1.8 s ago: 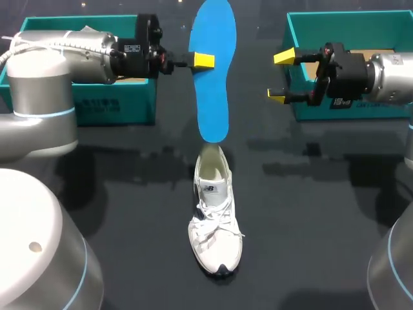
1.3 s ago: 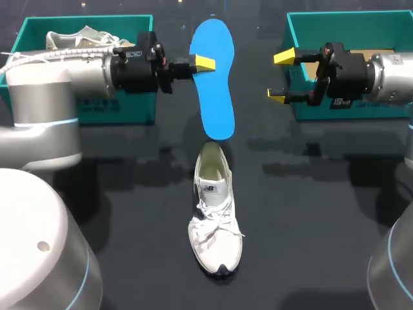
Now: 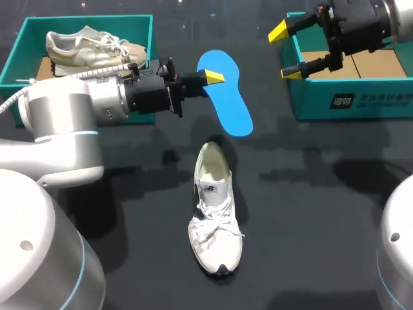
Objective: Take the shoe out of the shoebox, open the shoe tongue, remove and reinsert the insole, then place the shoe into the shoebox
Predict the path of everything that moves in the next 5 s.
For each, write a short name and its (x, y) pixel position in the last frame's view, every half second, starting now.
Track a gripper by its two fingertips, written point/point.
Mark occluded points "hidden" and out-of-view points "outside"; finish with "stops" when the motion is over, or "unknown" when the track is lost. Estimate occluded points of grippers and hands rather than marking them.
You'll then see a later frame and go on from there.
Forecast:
blue and black insole: (225, 93) (225, 92) (225, 92) (224, 92) (224, 92) (224, 92) (224, 92) (224, 92) (223, 91) (219, 82) (212, 66)
robot's left gripper: (223, 81)/(223, 79) (223, 80)/(223, 78) (223, 80)/(223, 78) (223, 80)/(223, 78) (223, 80)/(223, 78) (223, 80)/(223, 78) (223, 80)/(223, 78) (223, 80)/(223, 78) (223, 80)/(223, 78) (219, 70)/(219, 68) (213, 61)/(213, 60)
robot's right gripper: (268, 42)/(279, 73) (248, 29)/(274, 56) (220, 32)/(259, 51) (193, 43)/(237, 52) (180, 51)/(225, 56) (211, 49)/(254, 66) (245, 66)/(279, 89) (251, 84)/(274, 112) (253, 90)/(262, 121) (258, 90)/(260, 121) (261, 90)/(260, 121)

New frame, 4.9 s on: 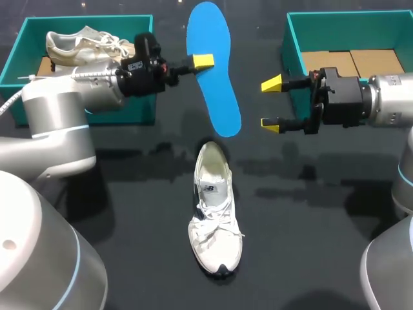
blue and black insole: (213, 67) (206, 61) (199, 54) (188, 59) (186, 68) (195, 81) (200, 91) (205, 92) (215, 91) (219, 90) (223, 90)
robot's left gripper: (214, 61)/(213, 60) (205, 56)/(204, 56) (201, 57)/(200, 58) (191, 66)/(191, 68) (190, 72)/(190, 75) (199, 81)/(199, 84) (203, 90)/(203, 92) (207, 94)/(207, 96) (217, 90)/(217, 92) (222, 90)/(221, 92) (225, 91)/(224, 92)
robot's right gripper: (261, 90)/(260, 121) (260, 89)/(260, 121) (260, 89)/(260, 121) (260, 89)/(260, 121) (260, 89)/(260, 121) (260, 89)/(260, 121) (250, 91)/(250, 123) (244, 84)/(244, 116) (227, 91)/(229, 112) (220, 98)/(222, 112) (217, 103)/(218, 108)

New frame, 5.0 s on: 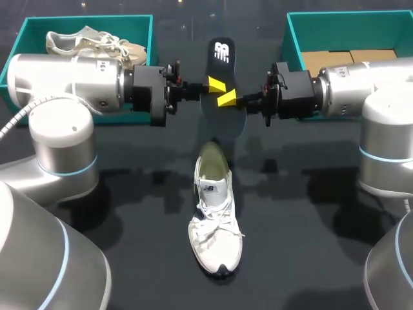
blue and black insole: (223, 90) (226, 90) (230, 89) (231, 93) (232, 99) (233, 104) (231, 108) (222, 113) (216, 112) stops
robot's left gripper: (225, 91)/(224, 92) (215, 87)/(210, 106) (204, 80)/(187, 113) (196, 90)/(179, 126) (192, 96)/(177, 130) (176, 119)/(168, 149) (175, 134)/(168, 163) (182, 145)/(173, 174) (187, 153)/(180, 183) (191, 158)/(186, 188) (190, 158)/(187, 188)
robot's right gripper: (217, 103)/(218, 108) (220, 104)/(220, 106) (223, 103)/(223, 104) (232, 100)/(232, 102) (231, 103)/(231, 104) (228, 120)/(228, 121) (223, 131)/(223, 131) (216, 134)/(216, 135) (208, 135)/(208, 135) stops

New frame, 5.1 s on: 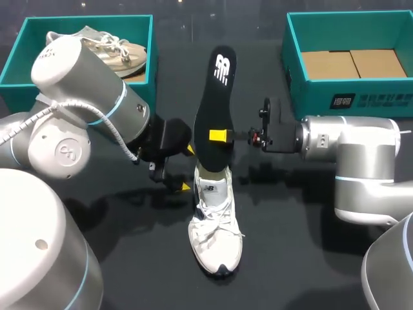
blue and black insole: (216, 111) (214, 112) (214, 118) (216, 128) (213, 138) (215, 147) (216, 151) (215, 149) (211, 147) (211, 146) (213, 149)
robot's right gripper: (209, 136)/(209, 136) (207, 138)/(207, 138) (207, 143)/(207, 142) (208, 155)/(208, 154) (206, 166)/(205, 166) (206, 175)/(206, 175) (209, 181)/(209, 181) (207, 180)/(208, 178) (204, 176)/(204, 172) (204, 173)/(204, 169) (202, 165)/(202, 161)

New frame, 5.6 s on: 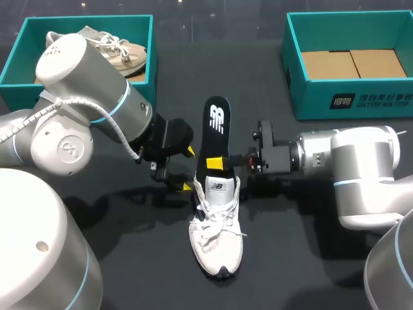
blue and black insole: (216, 155) (215, 167) (214, 168) (214, 171) (214, 178) (213, 184) (214, 185) (214, 195) (214, 197) (214, 202) (214, 204)
robot's right gripper: (206, 164)/(206, 164) (206, 182)/(207, 182) (203, 176)/(204, 173) (200, 163)/(201, 161) (203, 176)/(203, 176) (199, 176)/(201, 173) (202, 160)/(203, 159) (205, 176)/(205, 175) (200, 171)/(204, 167) (204, 165)/(204, 164) (202, 174)/(203, 172)

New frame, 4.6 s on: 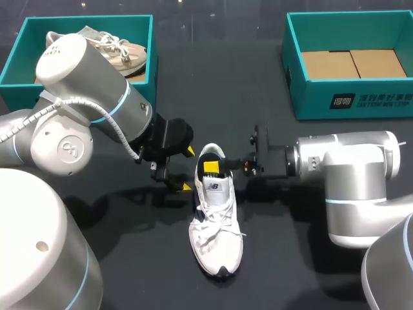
robot's left gripper: (190, 159)/(188, 189) (190, 159)/(188, 189) (190, 159)/(188, 189) (190, 159)/(188, 189) (191, 158)/(187, 189) (184, 154)/(179, 184) (168, 141)/(161, 170) (149, 129)/(137, 156) (127, 111)/(111, 135) (123, 111)/(104, 135) (117, 102)/(96, 124)
robot's right gripper: (204, 168)/(204, 168) (201, 174)/(203, 170) (202, 158)/(203, 158) (202, 174)/(203, 174) (201, 168)/(206, 164) (207, 157)/(214, 153) (221, 141)/(227, 142) (225, 134)/(235, 138) (227, 136)/(227, 136) (222, 137)/(223, 137) (204, 150)/(205, 150)

